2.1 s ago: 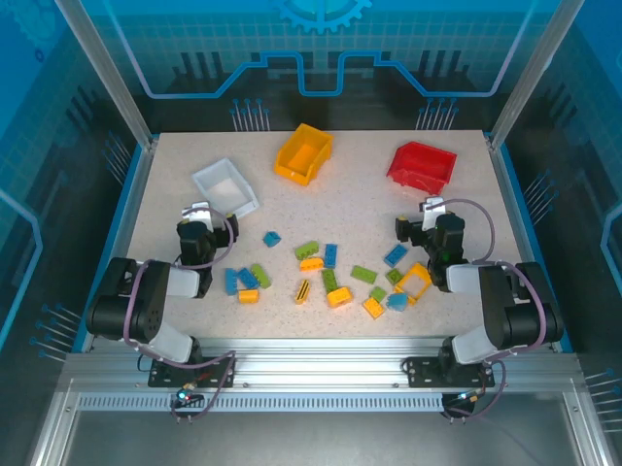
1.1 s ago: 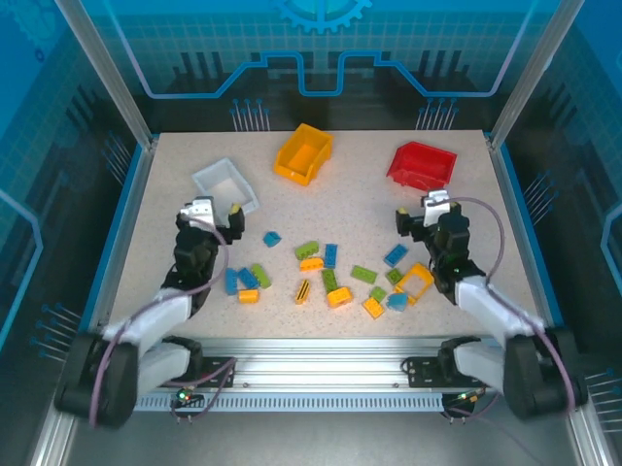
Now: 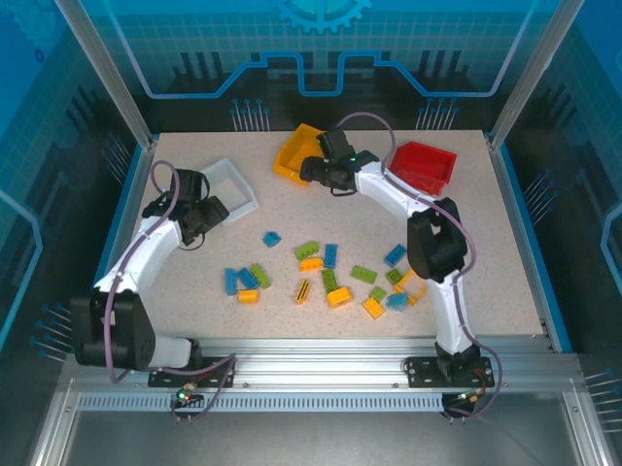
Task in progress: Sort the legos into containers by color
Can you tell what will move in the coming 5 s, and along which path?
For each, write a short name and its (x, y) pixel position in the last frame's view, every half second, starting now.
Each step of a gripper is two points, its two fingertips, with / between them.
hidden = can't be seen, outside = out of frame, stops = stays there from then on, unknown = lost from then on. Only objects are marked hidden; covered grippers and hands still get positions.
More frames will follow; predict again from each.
white plastic bin: (225, 191) (225, 191) (225, 192) (251, 195) (270, 193) (284, 191) stops
yellow plastic bin: (303, 154) (304, 155) (319, 163) (332, 183) (332, 190) stops
red plastic bin: (422, 167) (422, 167) (422, 167) (422, 167) (422, 167) (422, 167) (422, 167) (422, 167) (421, 168) (414, 176) (403, 183)
robot's left gripper: (195, 230)/(218, 213) (193, 223)/(214, 207) (194, 210)/(211, 201) (219, 201)/(221, 200) (260, 198)/(263, 197) (261, 196)/(268, 195) (262, 176)/(286, 174) (327, 217)/(350, 226) (328, 226)/(351, 235) (322, 226)/(346, 235) (311, 234)/(336, 242)
robot's right gripper: (307, 173)/(331, 178) (309, 162)/(327, 168) (331, 177)/(335, 177) (352, 192)/(357, 192) (352, 204)/(356, 204) (344, 203)/(355, 204) (406, 174)/(425, 193) (419, 177)/(424, 204) (419, 172)/(421, 191) (430, 185)/(431, 186) (421, 186)/(422, 186)

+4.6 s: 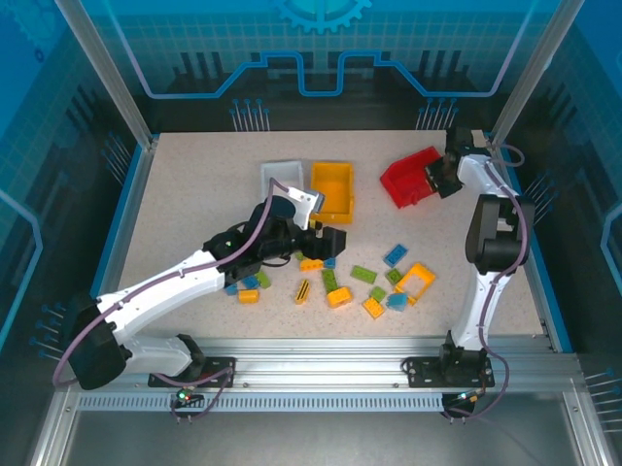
red plastic bin: (413, 177) (401, 184) (389, 191) (383, 195) stops
yellow lego window frame: (414, 282) (414, 282) (414, 282) (414, 282) (414, 282) (415, 282) (416, 282) (413, 202) (387, 185) (376, 193) (378, 197)
robot's left gripper: (321, 226)/(345, 235) (310, 234)/(335, 242) (308, 238)/(333, 244) (312, 241)/(337, 249) (351, 282)/(373, 295) (358, 287)/(380, 300) (358, 287)/(380, 299) (347, 266)/(371, 276) (333, 205)/(360, 204) (333, 214)/(361, 214) (313, 234)/(340, 235)
robot's right gripper: (430, 185)/(431, 186) (419, 186)/(420, 186) (396, 187)/(398, 188) (405, 193)/(421, 197) (427, 273)/(438, 281) (422, 282)/(430, 289) (424, 289)/(426, 290) (435, 219)/(436, 220) (399, 183)/(399, 183) (385, 192)/(386, 192) (382, 183)/(390, 183)

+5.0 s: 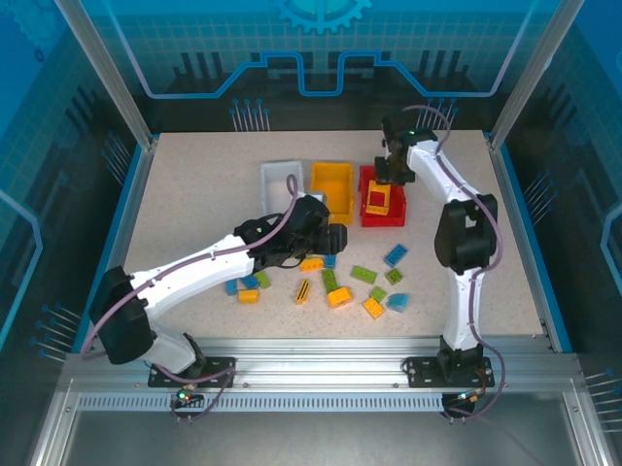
long blue lego brick: (330, 255) (330, 255) (330, 255) (330, 255) (330, 255) hidden hidden hidden hidden hidden (281, 201)
robot's left gripper: (313, 234)/(340, 235) (280, 255)/(308, 256) (299, 246)/(320, 249) (325, 247)/(343, 250) (322, 250)/(341, 254) (324, 256)/(336, 258) (321, 226)/(331, 228) (274, 182)/(283, 180) (274, 193)/(292, 190) (287, 202)/(310, 199) (317, 266)/(339, 267)
robot's right gripper: (382, 182)/(390, 182) (379, 207)/(396, 207) (372, 290)/(388, 289) (378, 282)/(397, 282) (378, 283)/(397, 283) (379, 283)/(398, 284) (366, 277)/(385, 277) (341, 260)/(360, 258) (361, 256)/(382, 258) (374, 268)/(399, 267) (386, 279)/(410, 278)

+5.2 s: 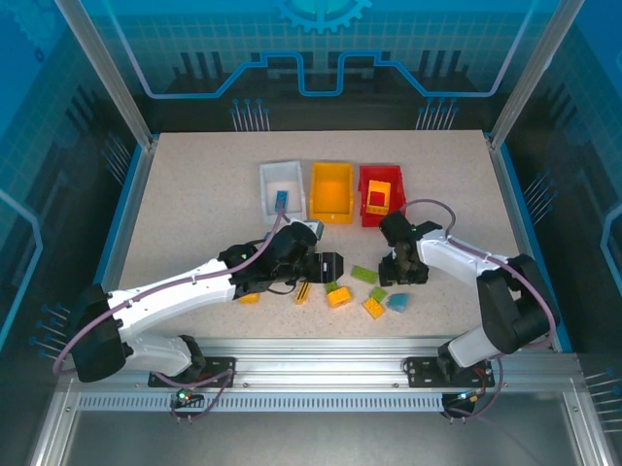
small square green lego brick: (394, 276) (395, 272) hidden hidden hidden (322, 202) stops
robot's left gripper: (318, 265)/(340, 265) (318, 264)/(340, 265) (291, 244)/(314, 243) (270, 245)/(294, 243) (253, 249)/(279, 244) (254, 243)/(280, 248) (262, 230)/(287, 235) (269, 237)/(285, 240) (274, 239)/(284, 240) (281, 187)/(291, 187) (274, 195)/(296, 193)
robot's right gripper: (388, 281)/(409, 280) (388, 274)/(399, 273) (359, 237)/(368, 236) (323, 204)/(333, 204) (319, 200)/(335, 200) (317, 242)/(335, 238) (316, 249)/(335, 245) (317, 248)/(336, 245) (321, 248)/(340, 246) (333, 235)/(352, 234) (334, 235)/(354, 234)

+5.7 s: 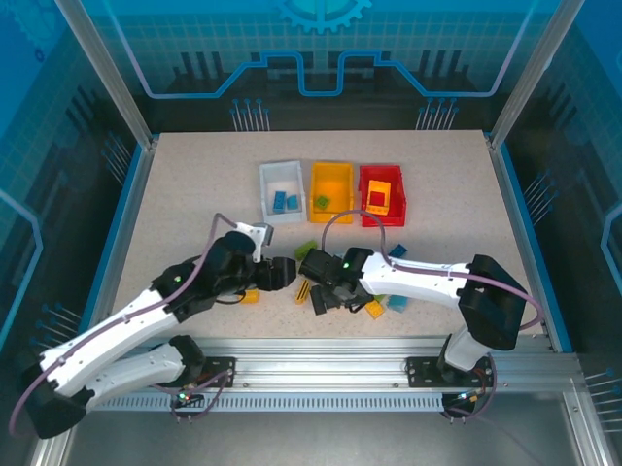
long green lego brick: (306, 249) (306, 249) (306, 249) (306, 249) (306, 249) (306, 249) (306, 250) (305, 252) (304, 250) (297, 241) (286, 238)
robot's left gripper: (272, 263)/(294, 266) (242, 272)/(264, 270) (246, 273)/(267, 270) (296, 240)/(318, 239) (312, 234)/(334, 233) (298, 238)/(322, 238) (296, 239)/(315, 245) (302, 244)/(313, 249) (307, 243)/(312, 245) (309, 240)/(312, 241) (330, 187)/(335, 188)
robot's right gripper: (324, 303)/(356, 295) (330, 304)/(357, 292) (337, 286)/(358, 279) (376, 195)/(397, 197) (370, 187)/(392, 187) (373, 174)/(397, 175) (353, 259)/(375, 256) (353, 259)/(374, 258) (352, 260)/(374, 259) (353, 260)/(374, 259) (353, 248)/(375, 248)

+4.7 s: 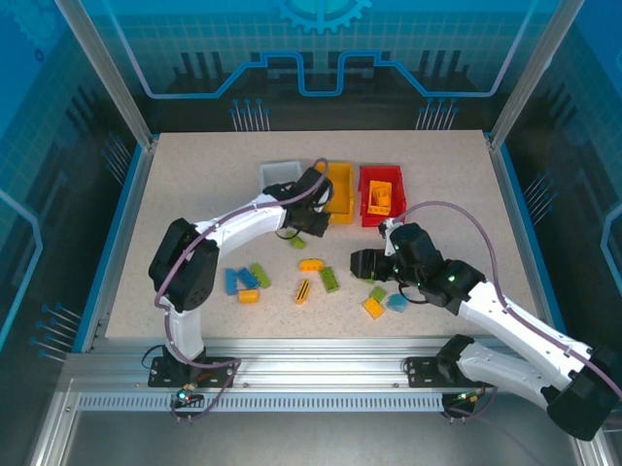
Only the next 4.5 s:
long green lego brick: (294, 238) (282, 238) (272, 238) (273, 238) (273, 240) (280, 241) (289, 236) hidden hidden (336, 198)
robot's left gripper: (316, 225)/(319, 226) (307, 202)/(324, 205) (259, 232)/(290, 237) (260, 224)/(288, 232) (266, 241)/(289, 245) (273, 243)/(282, 245) (312, 207)/(322, 208) (329, 201)/(348, 202) (309, 198)/(334, 197) (264, 264)/(290, 261)
robot's right gripper: (353, 258)/(375, 257) (352, 249)/(374, 249) (347, 255)/(369, 254) (346, 255)/(369, 254) (346, 255)/(369, 254) (347, 254)/(370, 253) (357, 235)/(380, 236) (358, 208)/(380, 211) (375, 225)/(397, 229) (378, 260)/(401, 265)

